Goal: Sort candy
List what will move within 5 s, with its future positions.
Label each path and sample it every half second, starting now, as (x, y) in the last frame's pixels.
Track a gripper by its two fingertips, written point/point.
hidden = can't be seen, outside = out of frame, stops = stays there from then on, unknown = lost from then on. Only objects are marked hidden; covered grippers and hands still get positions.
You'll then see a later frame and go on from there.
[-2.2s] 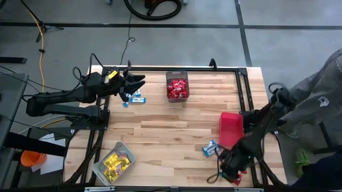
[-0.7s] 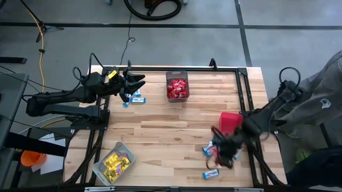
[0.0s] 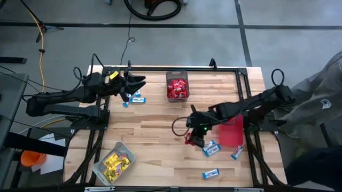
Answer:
red candy packet: (189, 138) (178, 134) (176, 133) (176, 137) (181, 125) (183, 100) (180, 100) (179, 95) (179, 88) stops
red candy packet: (191, 140) (192, 146) stops
robot's left gripper: (146, 77)/(146, 82) (146, 79)/(147, 84) (148, 80)/(148, 85) (151, 82)/(151, 86) (151, 82)/(152, 86) (151, 82)/(152, 87) (159, 101)/(159, 108) (158, 97)/(159, 104) stops
robot's right gripper: (190, 141)/(190, 138) (189, 143)/(189, 138) (179, 136)/(179, 130) (177, 138)/(176, 131) (180, 126)/(180, 125) (187, 96)/(187, 96) (182, 99)/(182, 99) (179, 93)/(179, 93) (179, 85)/(179, 85) (178, 86)/(179, 85) (180, 94)/(183, 90)

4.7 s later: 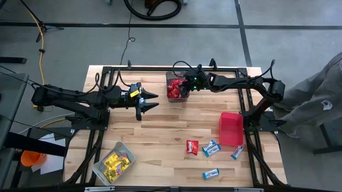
red candy packet: (192, 147) (192, 147) (192, 147) (192, 147) (192, 147) (192, 147) (192, 147) (192, 147) hidden hidden (200, 105)
robot's right gripper: (178, 86)/(180, 85) (178, 92)/(181, 88) (179, 91)/(183, 89) (180, 86)/(184, 85) (178, 90)/(180, 86) (186, 112)/(186, 106) (191, 135)/(190, 129) (193, 154)/(192, 147) (193, 151)/(193, 145) (196, 133)/(196, 133) (203, 110)/(203, 110)

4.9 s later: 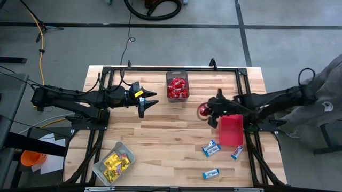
red candy packet: (204, 110) (183, 87) (176, 84) stops
blue and white candy bar: (137, 100) (137, 100) (137, 100) (137, 100) (137, 100) (137, 100) (137, 100) (137, 100) hidden hidden (161, 89)
robot's left gripper: (157, 95)/(158, 101) (157, 94)/(159, 100) (157, 93)/(159, 99) (157, 94)/(159, 99) (157, 94)/(159, 100) (157, 94)/(159, 100) (137, 88)/(142, 92) (137, 97)/(140, 101) (139, 99)/(141, 104) (146, 98)/(146, 99) (165, 86)/(165, 86)
robot's right gripper: (204, 112)/(204, 111) (186, 90)/(186, 90) (174, 84)/(174, 84) (177, 83)/(178, 82) (175, 89)/(180, 83) (187, 104)/(189, 97) (187, 105)/(189, 97) (187, 105)/(189, 98) (187, 104)/(189, 96) (187, 104)/(189, 96) (179, 101)/(181, 93)

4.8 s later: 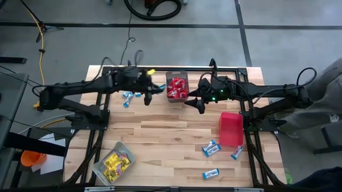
blue and white candy bar: (159, 89) (164, 90) (167, 90) (168, 91) hidden hidden hidden (228, 129) stops
robot's left gripper: (162, 90)/(162, 91) (168, 92)/(168, 92) (172, 93)/(172, 93) (172, 93)/(172, 94) (157, 90)/(157, 94) (154, 94)/(156, 98) (155, 95)/(156, 99) (155, 95)/(156, 99) (156, 95)/(157, 99) (158, 97)/(157, 103) (158, 97)/(158, 103)
robot's right gripper: (185, 103)/(187, 96) (172, 104)/(173, 95) (169, 103)/(170, 96) (169, 100)/(169, 99) (179, 101)/(179, 101) (227, 129)/(227, 129) (233, 135)/(234, 134) (232, 136)/(236, 135) (207, 125)/(207, 121) (183, 111)/(185, 104) (178, 112)/(179, 105)

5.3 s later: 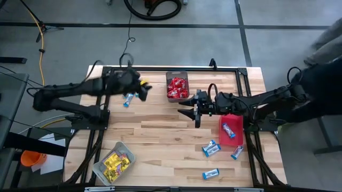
blue and white candy bar: (128, 100) (128, 100) (128, 100) (134, 100) (150, 101) (165, 101) (168, 102) (168, 102) (168, 101) (181, 94) hidden
robot's left gripper: (150, 84)/(153, 87) (126, 93)/(130, 96) (125, 101)/(129, 103) (128, 103)/(128, 103) (147, 89)/(147, 89) (167, 104)/(167, 104) (168, 108)/(168, 108) (169, 108)/(169, 108) (169, 106)/(169, 106) (147, 92)/(149, 97) (148, 91)/(150, 94)
robot's right gripper: (178, 110)/(179, 103) (177, 108)/(179, 102) (177, 108)/(179, 102) (177, 108)/(179, 102) (178, 102)/(178, 96) (176, 106)/(176, 99) (167, 109)/(168, 101) (167, 103)/(169, 96) (168, 101)/(168, 101) (179, 93)/(179, 93) (215, 112)/(215, 112)

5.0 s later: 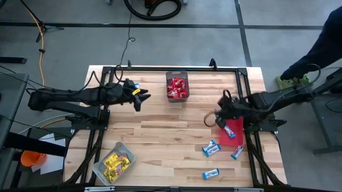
blue and white candy bar: (137, 90) (137, 90) (137, 90) (137, 90) (137, 90) (137, 90) (137, 90) (143, 86) (152, 81) (167, 96) (174, 102)
robot's left gripper: (148, 91)/(150, 94) (150, 91)/(152, 95) (150, 91)/(152, 95) (150, 91)/(152, 95) (152, 93)/(153, 99) (139, 80)/(143, 82) (135, 92)/(140, 92) (139, 92)/(141, 92) (150, 83)/(150, 83) (166, 105)/(166, 105) (172, 106)/(172, 106)
robot's right gripper: (215, 112)/(215, 112) (228, 126)/(228, 126) (230, 130)/(235, 128) (202, 115)/(204, 110) (184, 107)/(186, 99) (183, 101)/(186, 94) (183, 102)/(186, 96) (183, 104)/(186, 97) (183, 103)/(185, 96) (182, 102)/(184, 95) (175, 104)/(176, 97)

